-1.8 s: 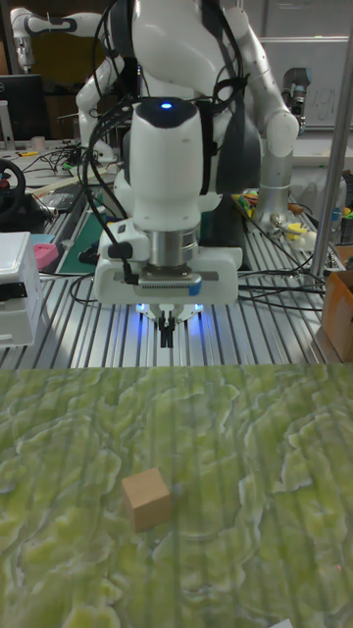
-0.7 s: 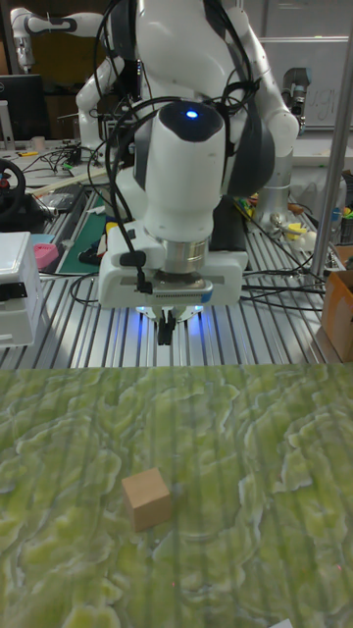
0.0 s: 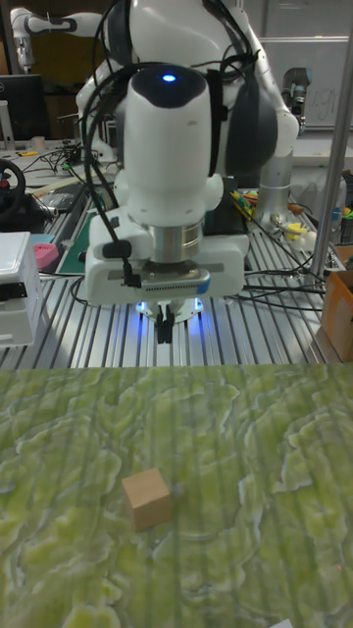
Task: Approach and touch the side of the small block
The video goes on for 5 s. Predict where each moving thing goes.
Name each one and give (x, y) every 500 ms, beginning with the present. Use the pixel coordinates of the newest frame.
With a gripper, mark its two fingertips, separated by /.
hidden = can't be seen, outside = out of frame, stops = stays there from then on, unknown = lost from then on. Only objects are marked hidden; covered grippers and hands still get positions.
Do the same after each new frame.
robot gripper: (161, 343)/(168, 342) (144, 356)/(151, 355) (130, 366)/(138, 365) (128, 367)/(136, 367) (119, 376)/(127, 376) (106, 391)/(114, 390) (99, 405)/(107, 403) (97, 424)/(105, 423) (94, 443)/(102, 442) (93, 446)/(101, 446) (92, 450)/(100, 449)

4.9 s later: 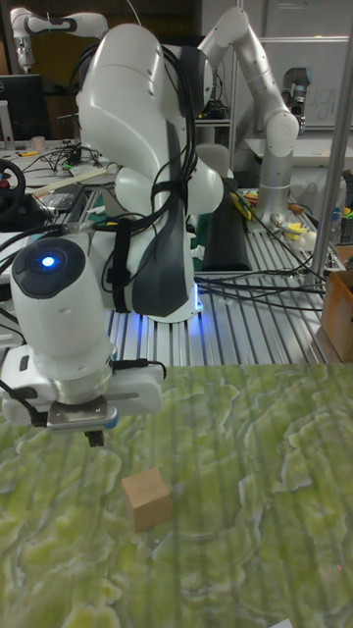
robot gripper: (93, 446)/(100, 445) (89, 467)/(97, 466) (86, 487)/(94, 486) (90, 496)/(98, 494) (96, 506)/(104, 504) (102, 511)/(110, 509) (116, 505)/(123, 504) (120, 502)/(127, 501) (118, 501)/(126, 500) (115, 497)/(122, 496) (105, 485)/(112, 484)

